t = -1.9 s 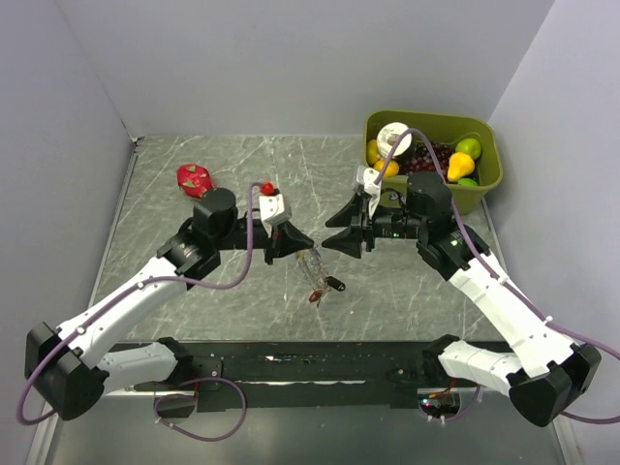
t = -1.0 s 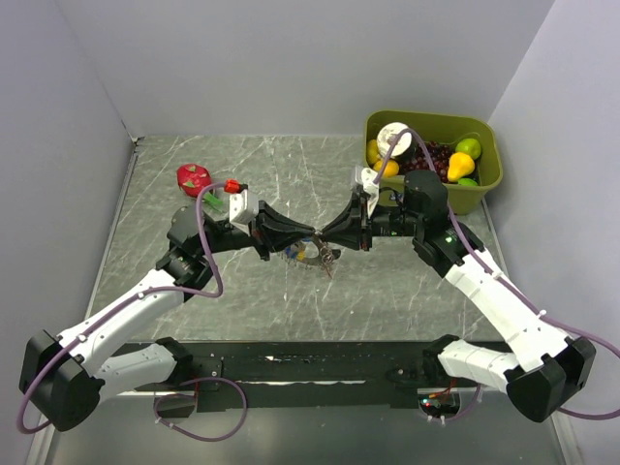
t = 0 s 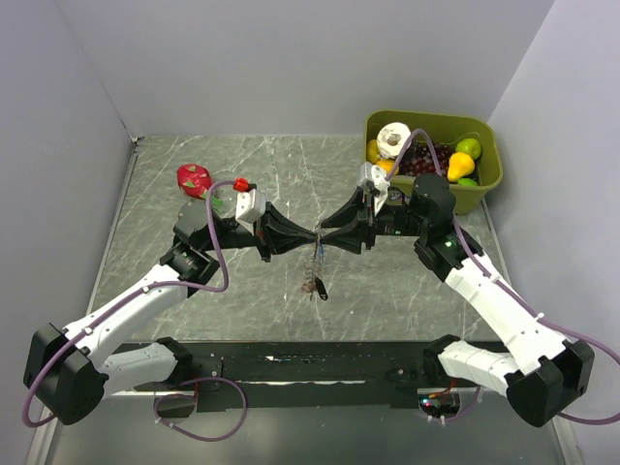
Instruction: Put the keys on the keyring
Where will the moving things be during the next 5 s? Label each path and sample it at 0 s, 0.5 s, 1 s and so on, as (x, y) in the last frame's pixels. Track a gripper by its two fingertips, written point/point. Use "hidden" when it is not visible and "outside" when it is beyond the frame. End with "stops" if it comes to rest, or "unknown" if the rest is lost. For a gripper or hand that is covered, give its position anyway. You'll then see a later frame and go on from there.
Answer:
large metal keyring with tagged keys: (316, 259) (314, 259) (314, 261) (317, 255) (323, 259) (324, 263) (323, 268) (321, 259) (322, 245) (323, 251) (324, 251)
robot's left gripper: (316, 237)/(316, 237) (315, 234)/(315, 234) (315, 234)/(315, 234) (312, 215)/(314, 230) (314, 219)/(317, 243) (323, 241)/(323, 247) (325, 245)/(325, 245) (323, 244)/(323, 244) (321, 230)/(321, 230) stops
robot's right gripper: (319, 238)/(321, 224) (315, 236)/(315, 236) (315, 236)/(315, 236) (318, 232)/(318, 232) (325, 244)/(325, 244) (325, 245)/(325, 245) (326, 244)/(326, 244) (329, 243)/(334, 226) (330, 247)/(335, 229) (327, 241)/(333, 221) (328, 232)/(328, 230)

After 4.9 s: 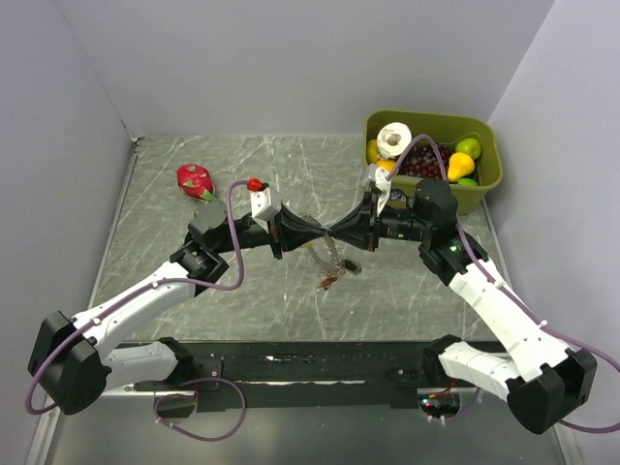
large metal keyring with tagged keys: (325, 252) (314, 248) (324, 248) (320, 250) (327, 248) (352, 234) (350, 250) (342, 259) (343, 264) stops
robot's left gripper: (324, 232)/(324, 232) (325, 230)/(325, 230) (325, 230)/(325, 230) (324, 231)/(324, 231) (326, 228)/(326, 228) (351, 222)/(351, 222) (345, 253)/(345, 253) (333, 271)/(333, 271) (327, 263)/(337, 272) (310, 243)/(334, 257) (276, 229)/(301, 237)
robot's right gripper: (328, 232)/(328, 230) (328, 231)/(328, 231) (329, 234)/(330, 230) (331, 241)/(346, 212) (336, 238)/(354, 209) (340, 236)/(359, 207) (338, 244)/(357, 217) (337, 244)/(355, 218) stops

